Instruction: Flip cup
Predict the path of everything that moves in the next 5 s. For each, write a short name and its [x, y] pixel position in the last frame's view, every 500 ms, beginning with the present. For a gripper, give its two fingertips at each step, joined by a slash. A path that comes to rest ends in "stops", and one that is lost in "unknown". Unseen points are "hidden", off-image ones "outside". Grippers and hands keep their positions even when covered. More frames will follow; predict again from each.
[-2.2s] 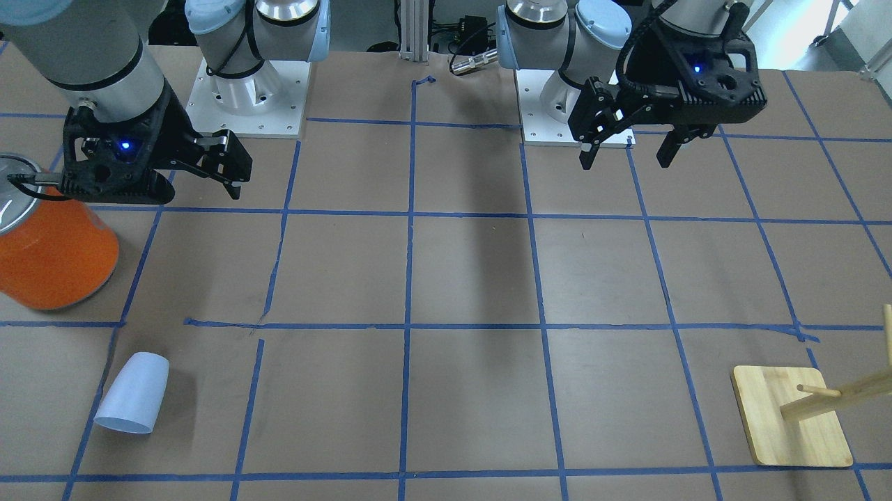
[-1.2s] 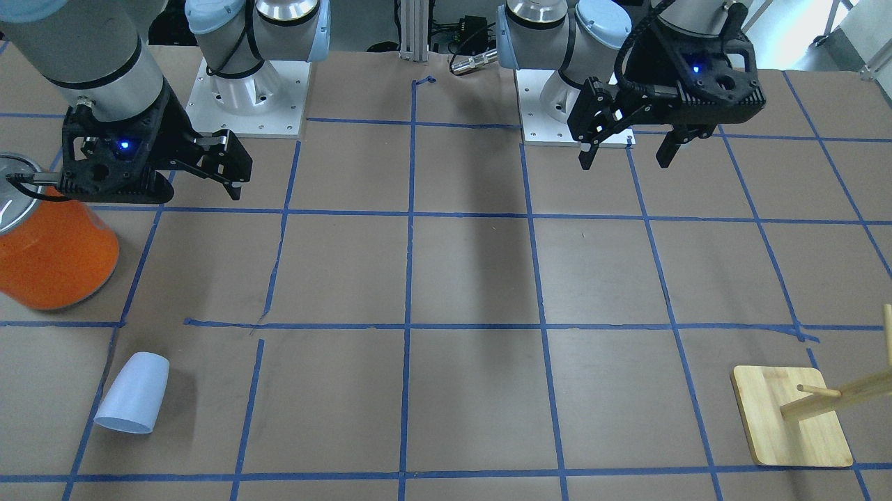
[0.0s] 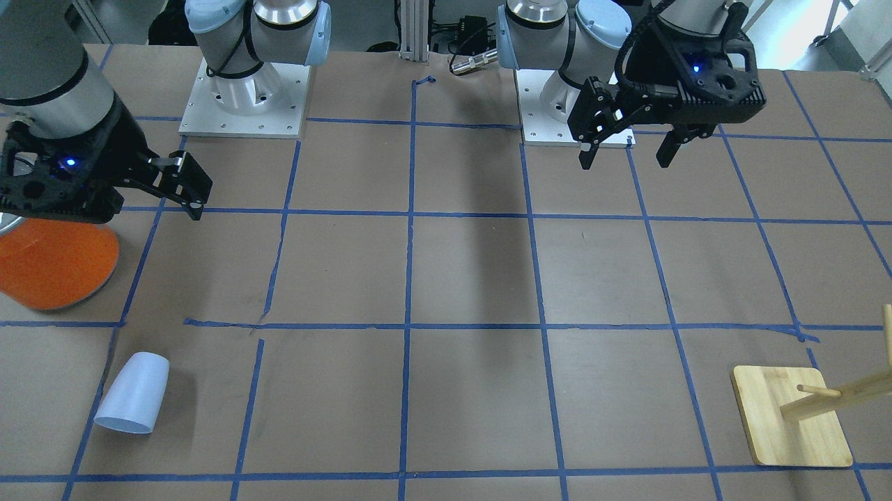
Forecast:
light blue cup: [134, 392] [134, 392] [134, 392] [134, 392] [134, 392] [133, 394] [177, 403] [271, 419] [389, 389] [417, 375] [445, 362]
robot's right gripper: [186, 223]/[112, 216] [142, 301]/[70, 294] [148, 362]/[83, 353] [159, 384]/[99, 375] [164, 389]/[107, 380] [169, 392]/[120, 384] [170, 395]/[123, 392] [284, 394]/[236, 415] [395, 360]/[374, 399] [442, 340]/[437, 380] [456, 336]/[455, 375]

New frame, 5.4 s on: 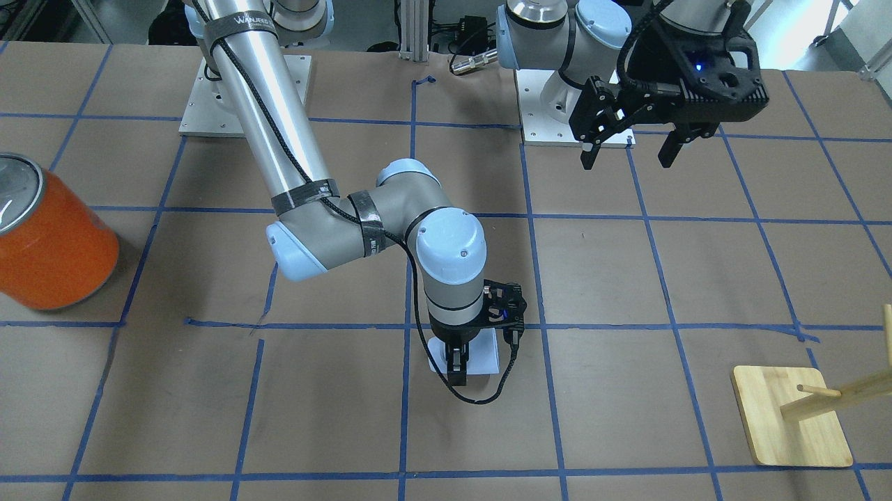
robot's left gripper: [659, 163]/[588, 166] [658, 164]/[587, 165] [660, 159]/[589, 161] [640, 164]/[575, 162] [614, 224]/[575, 213] [577, 291]/[550, 281] [554, 338]/[533, 327] [516, 350]/[493, 333] [505, 356]/[482, 339] [489, 351]/[470, 337] [479, 349]/[475, 346]
robot's right gripper: [459, 336]/[459, 375] [461, 327]/[462, 373] [455, 312]/[447, 362] [381, 286]/[334, 324] [285, 233]/[216, 252] [240, 220]/[165, 219] [214, 224]/[141, 220] [222, 222]/[151, 219] stops

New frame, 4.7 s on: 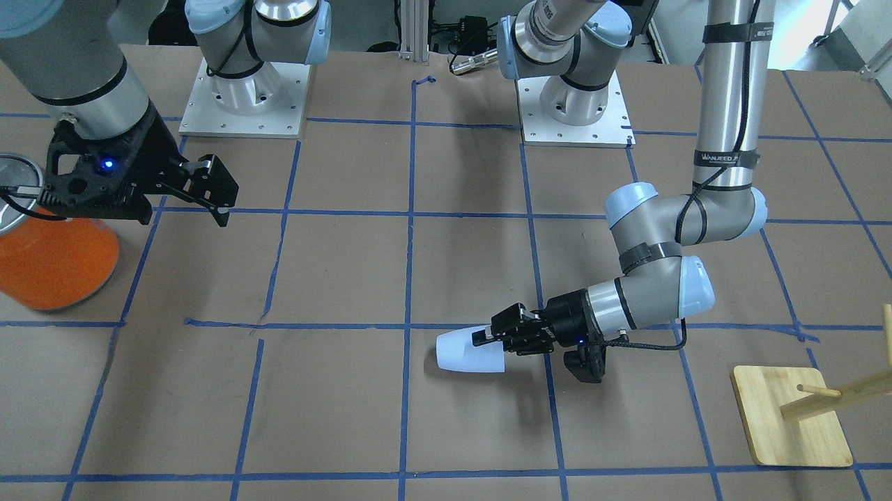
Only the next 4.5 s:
light blue cup: [470, 349] [470, 347] [481, 350] [531, 364] [608, 384] [637, 392] stops
robot's left gripper: [483, 350]/[471, 340] [477, 347]/[474, 345] [484, 348]/[482, 347] [576, 369]/[573, 369] [619, 389]/[616, 389] [618, 395]/[614, 395] [638, 394]/[602, 392] [652, 358]/[595, 355] [649, 263]/[583, 262] [651, 180]/[582, 181]

